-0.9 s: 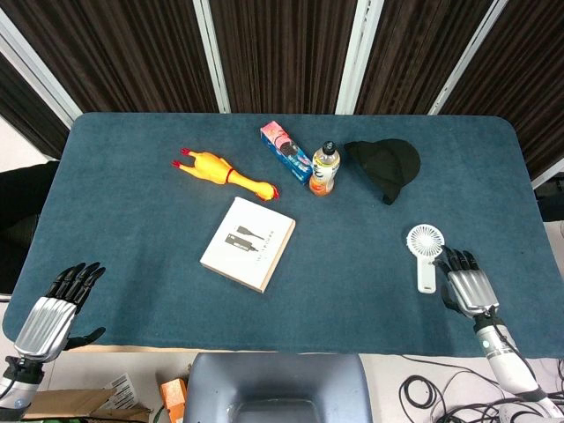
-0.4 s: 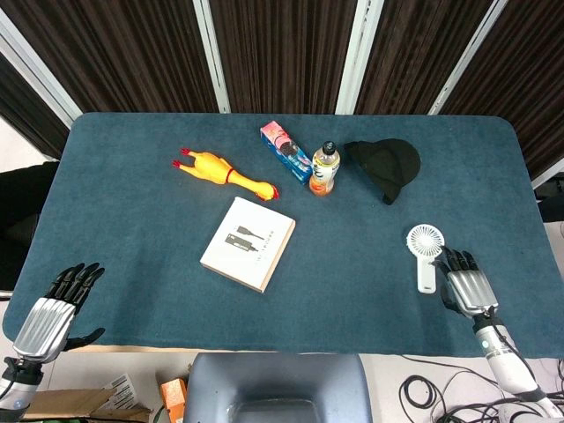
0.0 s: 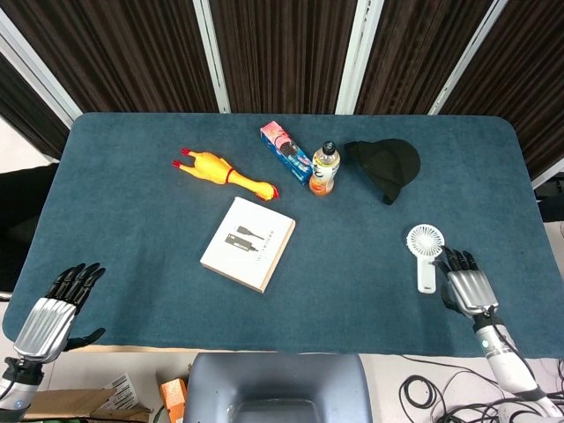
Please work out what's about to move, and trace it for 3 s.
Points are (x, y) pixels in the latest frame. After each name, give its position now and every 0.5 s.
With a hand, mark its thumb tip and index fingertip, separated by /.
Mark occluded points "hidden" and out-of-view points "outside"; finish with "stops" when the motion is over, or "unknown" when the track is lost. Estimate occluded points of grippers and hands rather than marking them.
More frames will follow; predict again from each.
right robot hand: (444, 286)/(433, 263) (443, 286)/(432, 263) (443, 286)/(431, 263) (442, 286)/(430, 263) (442, 286)/(430, 262) (445, 283)/(436, 252) (458, 284)/(457, 241)

